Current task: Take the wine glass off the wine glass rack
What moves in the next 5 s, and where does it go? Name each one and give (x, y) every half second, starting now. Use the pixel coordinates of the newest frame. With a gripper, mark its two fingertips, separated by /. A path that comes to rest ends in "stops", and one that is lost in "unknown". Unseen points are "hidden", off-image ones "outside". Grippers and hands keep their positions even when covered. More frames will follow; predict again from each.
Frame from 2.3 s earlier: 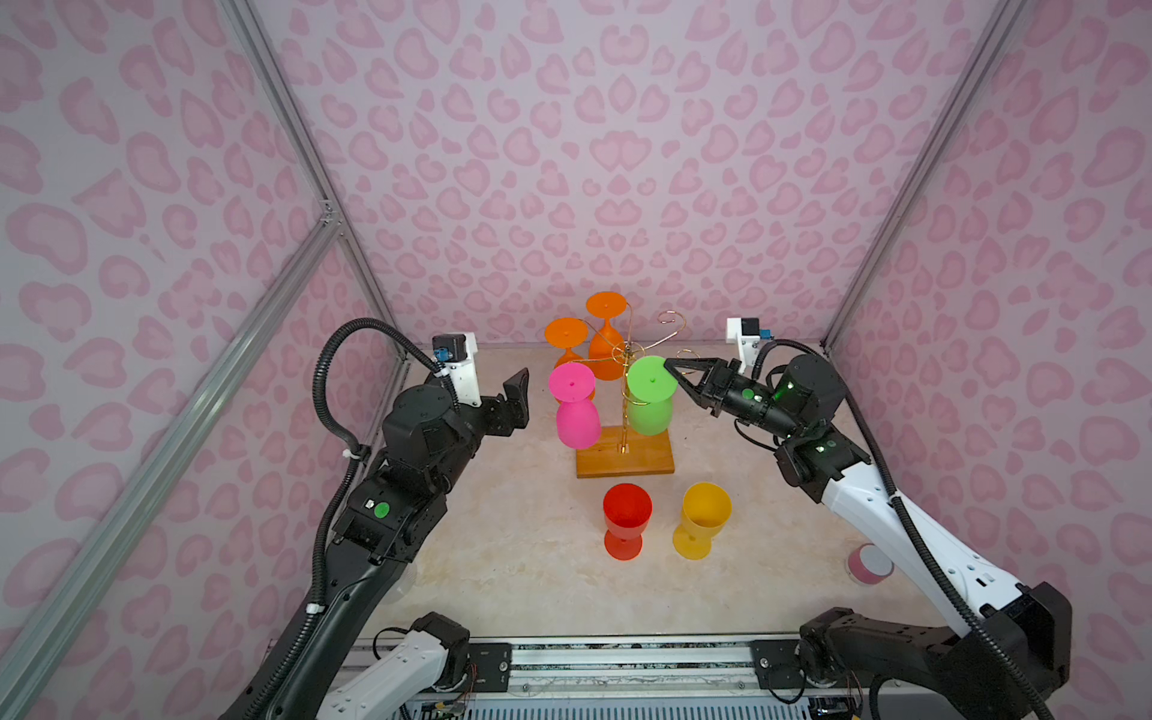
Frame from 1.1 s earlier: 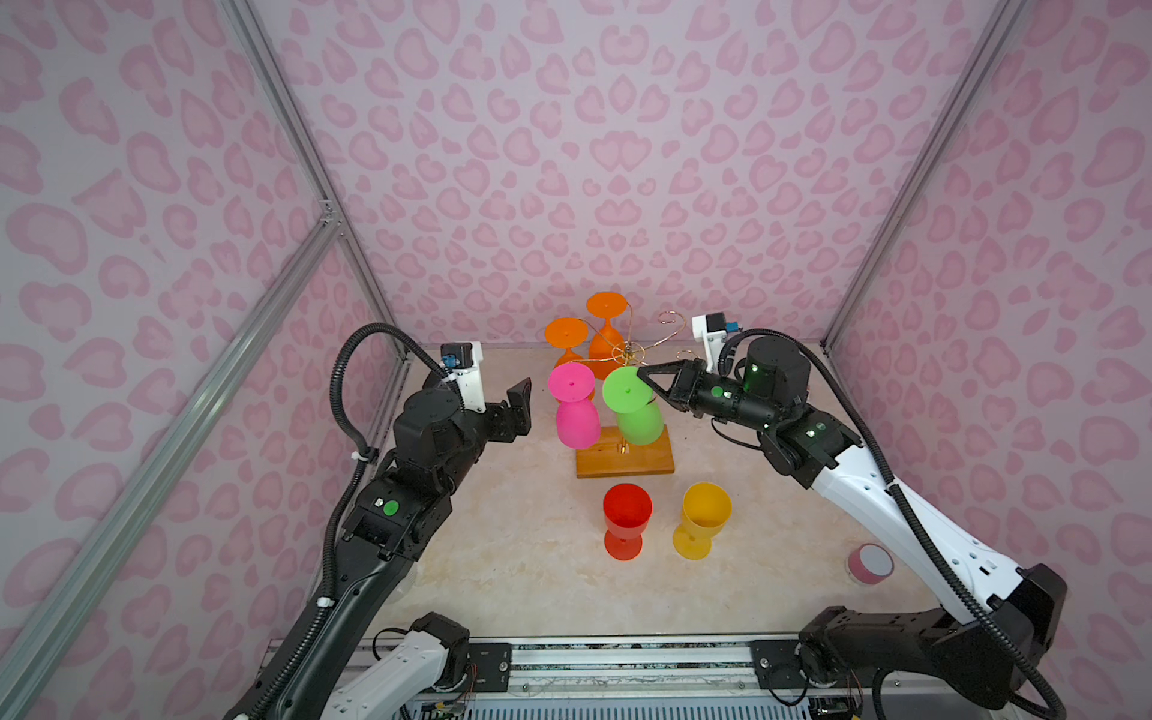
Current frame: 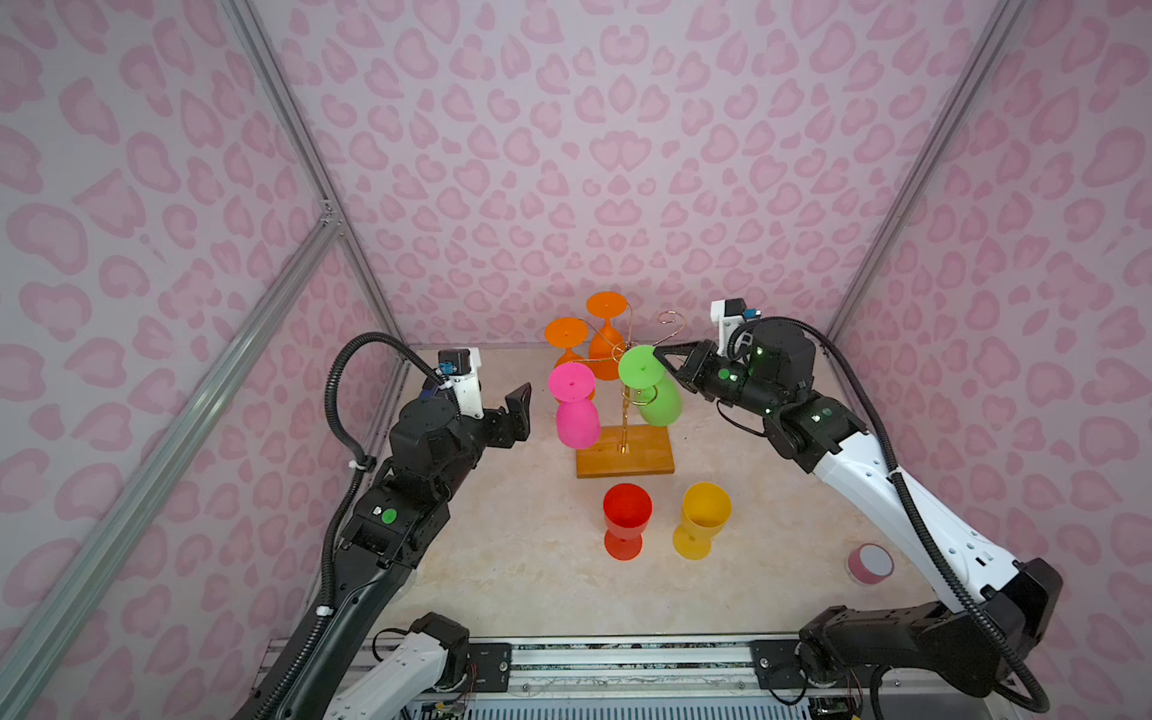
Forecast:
green wine glass: (653, 387) (701, 386) (765, 375) (738, 330) (684, 296) (642, 292) (619, 303) (605, 314) (587, 326) (555, 392) (522, 470)
robot's left gripper: (480, 383)/(528, 385) (483, 380)/(530, 383) (498, 373)/(543, 380) (539, 341)/(563, 360) (568, 327)/(574, 348) (576, 324)/(579, 341) (577, 321)/(580, 337) (575, 328)/(575, 334) (566, 346)/(566, 348) (524, 416)/(525, 419) (520, 487)/(521, 488)
robot's right gripper: (656, 351)/(656, 351) (708, 356)/(708, 356) (789, 344)/(790, 344) (814, 288)/(814, 289) (759, 269)/(759, 270) (716, 276)/(715, 276) (691, 283)/(691, 284) (684, 284)/(683, 284) (692, 282)/(672, 287) (747, 276)/(748, 282) (788, 328)/(811, 339)

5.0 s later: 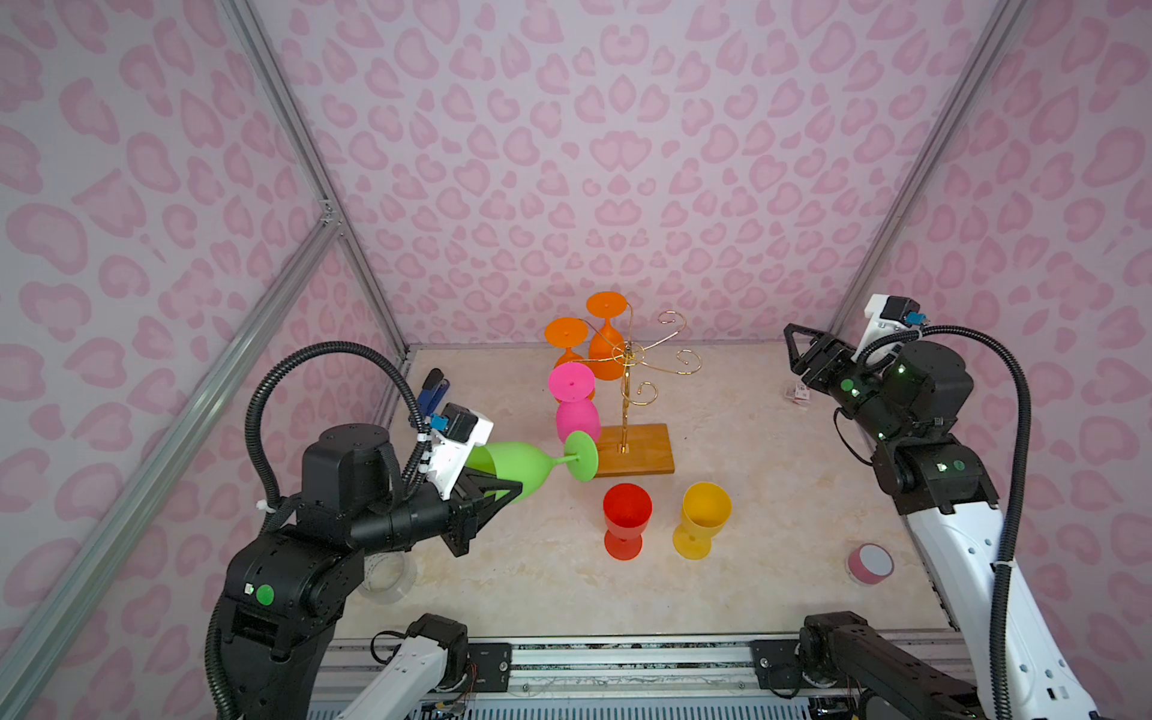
green wine glass: (522, 468) (526, 491) (545, 508) (558, 513) (556, 516) stops
robot's left gripper: (520, 484)/(521, 485) (528, 500)/(530, 502) (550, 524)/(552, 525) (563, 522)/(564, 523) (562, 526)/(564, 527) (563, 529)/(565, 530) (561, 529)/(569, 534) (554, 504)/(580, 519) (544, 463)/(570, 477) (534, 413)/(547, 404) (544, 401)/(551, 388)
robot's right gripper: (788, 327)/(811, 339) (782, 337)/(804, 349) (782, 343)/(804, 356) (784, 347)/(806, 360) (784, 350)/(806, 363) (784, 351)/(805, 364) (784, 352)/(805, 366) stops

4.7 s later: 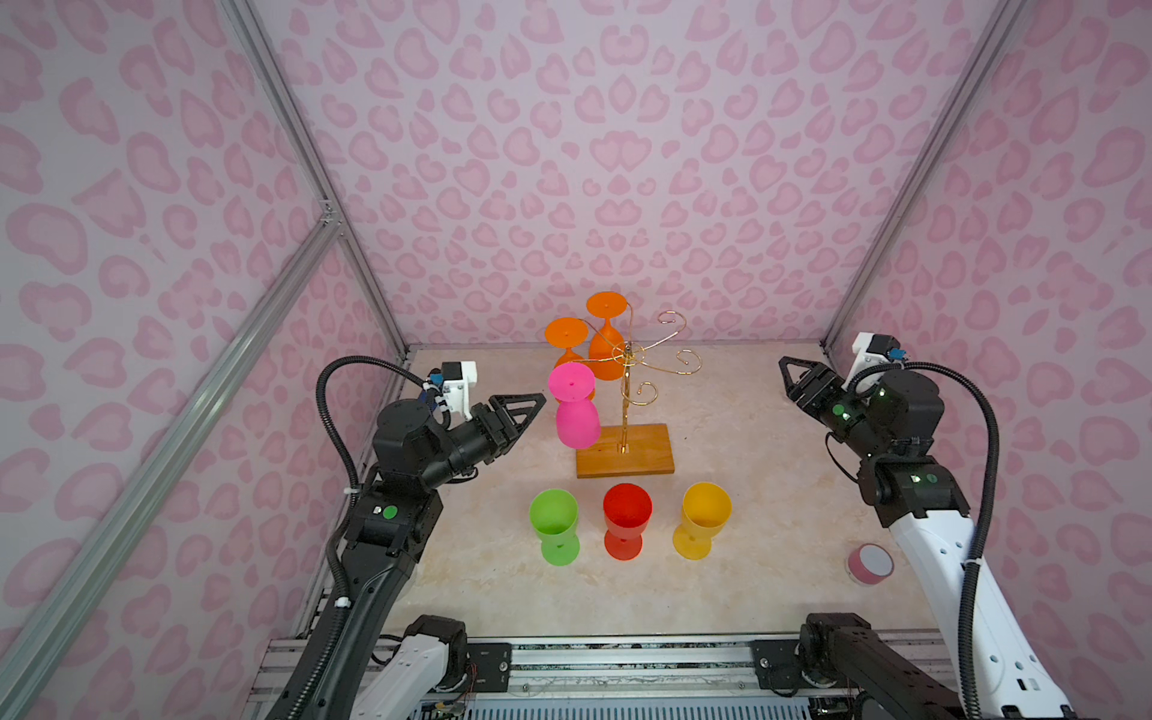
pink wine glass: (576, 409) (576, 409) (576, 409) (572, 411) (571, 412) (576, 403) (576, 395) (573, 396) (572, 390) (572, 385) (586, 390)
robot's left gripper: (534, 410)/(543, 398) (547, 398)/(553, 385) (551, 390)/(556, 378) (555, 385)/(558, 378) (559, 383)/(561, 379) (560, 382)/(560, 382) (557, 380)/(558, 379) (552, 376)/(553, 375) (546, 372)/(547, 371) (550, 362)/(550, 361) (572, 367)/(573, 365)

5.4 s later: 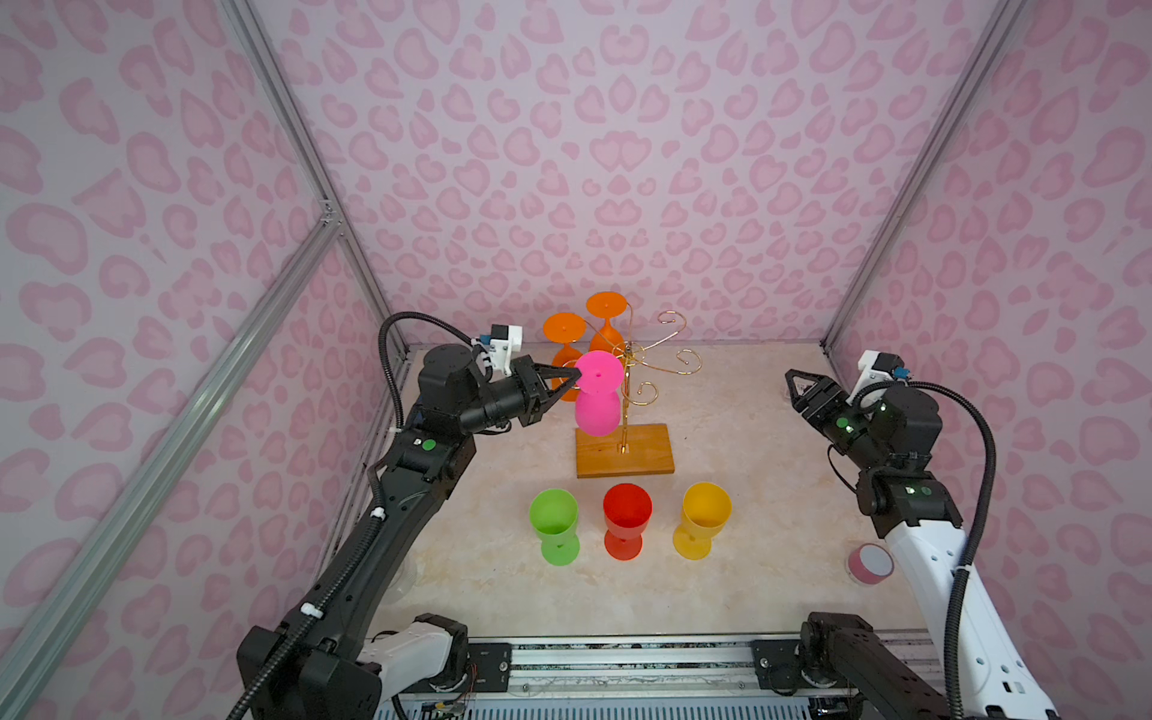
pink wine glass: (599, 396) (594, 414) (608, 375) (640, 334) (665, 325) (677, 332) (705, 326) (770, 297) (807, 358) (778, 417) (740, 466)
robot's left gripper: (578, 373)/(578, 372) (565, 396)/(566, 396) (557, 364)/(557, 364) (582, 322)/(581, 322) (596, 321)/(594, 321) (609, 325)/(608, 325) (613, 322)/(604, 318) (626, 337)/(601, 330) (630, 344)/(614, 345) (601, 343)/(588, 350) (595, 348)/(585, 356)
robot's right gripper: (789, 372)/(805, 387) (790, 370)/(806, 385) (785, 352)/(793, 360) (737, 346)/(729, 338) (722, 353)/(711, 341) (716, 353)/(708, 345) (725, 358)/(725, 357) (788, 321)/(788, 320) (820, 355)/(821, 355) (747, 441)/(747, 441) (725, 462)/(725, 461)

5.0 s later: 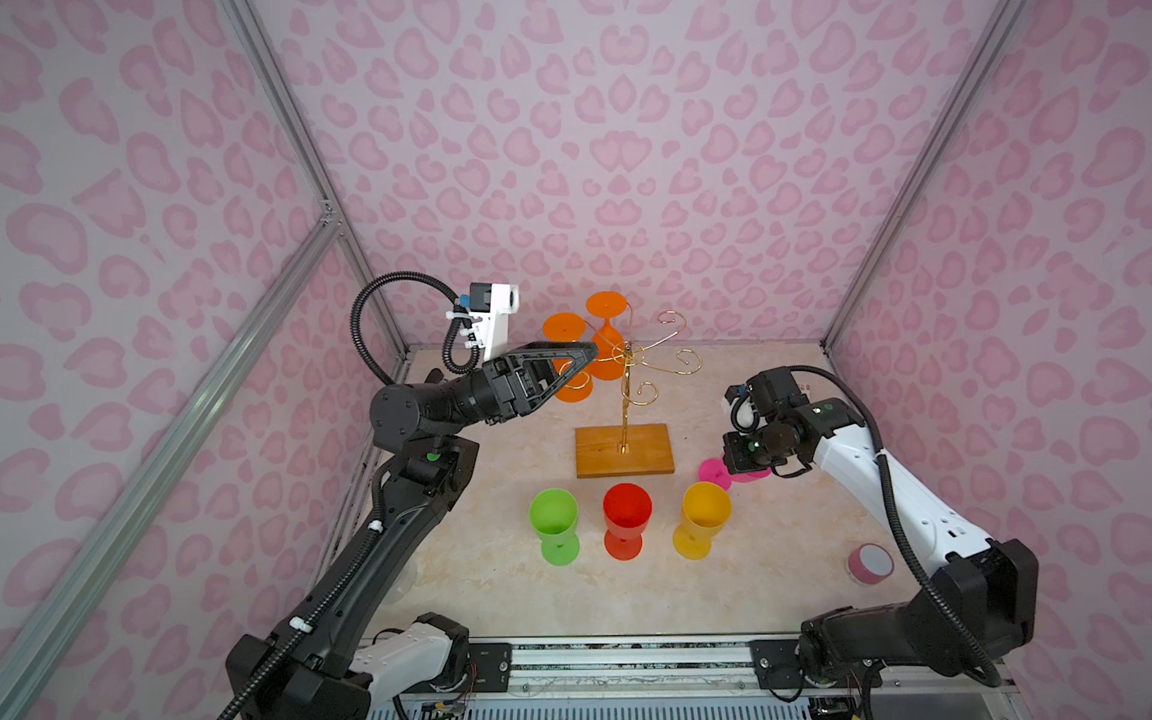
pink wine glass: (740, 466) (731, 463) (722, 459) stops
robot's left gripper: (595, 348)/(585, 356) (593, 352)/(584, 360) (591, 356)/(584, 364) (584, 360)/(580, 365) (537, 339)/(536, 332) (529, 349)/(538, 333) (545, 345)/(555, 330) (550, 337)/(556, 327) (554, 331)/(557, 326) (555, 326)/(556, 325) (547, 323)/(548, 322)
robot's right gripper: (725, 462)/(725, 461) (711, 459)/(711, 459) (704, 456)/(716, 453) (707, 446)/(724, 443) (749, 424)/(768, 425) (778, 408)/(796, 413) stops

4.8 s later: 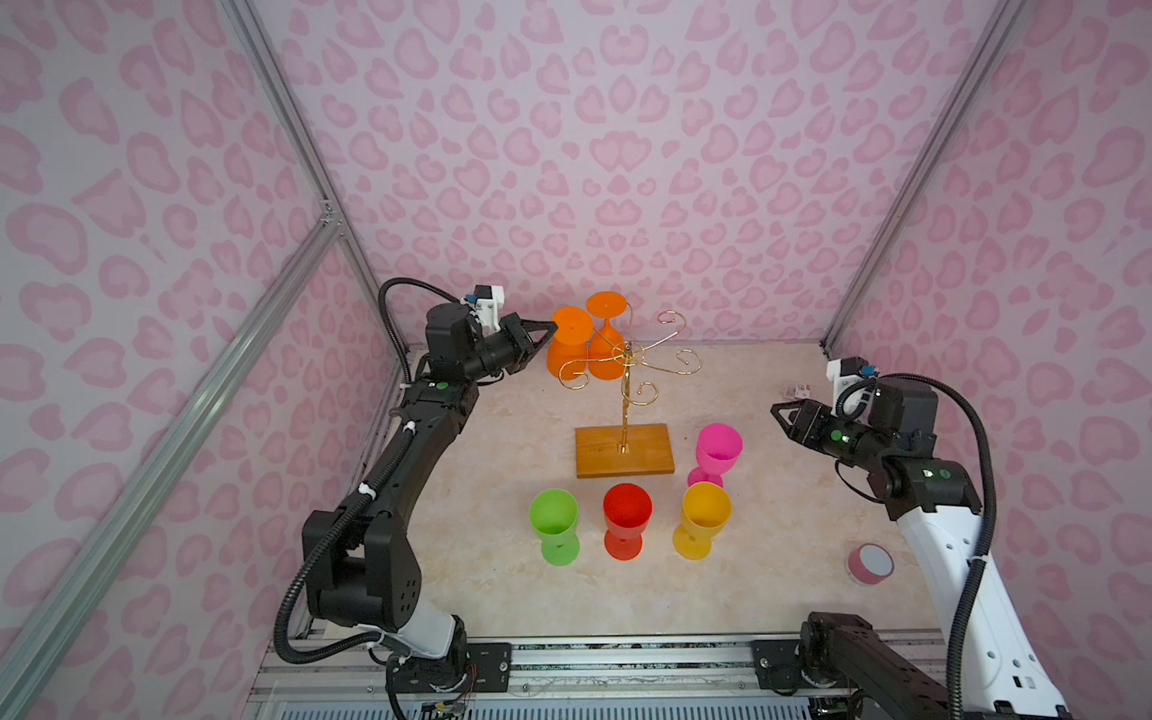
orange wine glass: (569, 347) (563, 340) (585, 338) (581, 350) (563, 362) (493, 360) (513, 297) (603, 311) (652, 317) (666, 318) (671, 319)
robot's left gripper: (554, 326)/(555, 325) (547, 319)/(548, 318) (568, 318)/(568, 317) (564, 333)/(565, 332) (545, 346)/(545, 344) (475, 347)/(475, 346) (475, 293)/(475, 292) (566, 300)/(565, 299) (593, 304)/(592, 303) (606, 306)/(604, 305) (607, 302)/(602, 299)
robot's right gripper: (773, 408)/(789, 414) (772, 409)/(787, 416) (771, 408)/(786, 415) (770, 408)/(785, 415) (770, 410)/(785, 417) (772, 410)/(786, 416) (760, 360)/(766, 364) (701, 338)/(702, 335) (702, 338)/(703, 334) (704, 341)/(702, 336) (712, 341)/(711, 339)

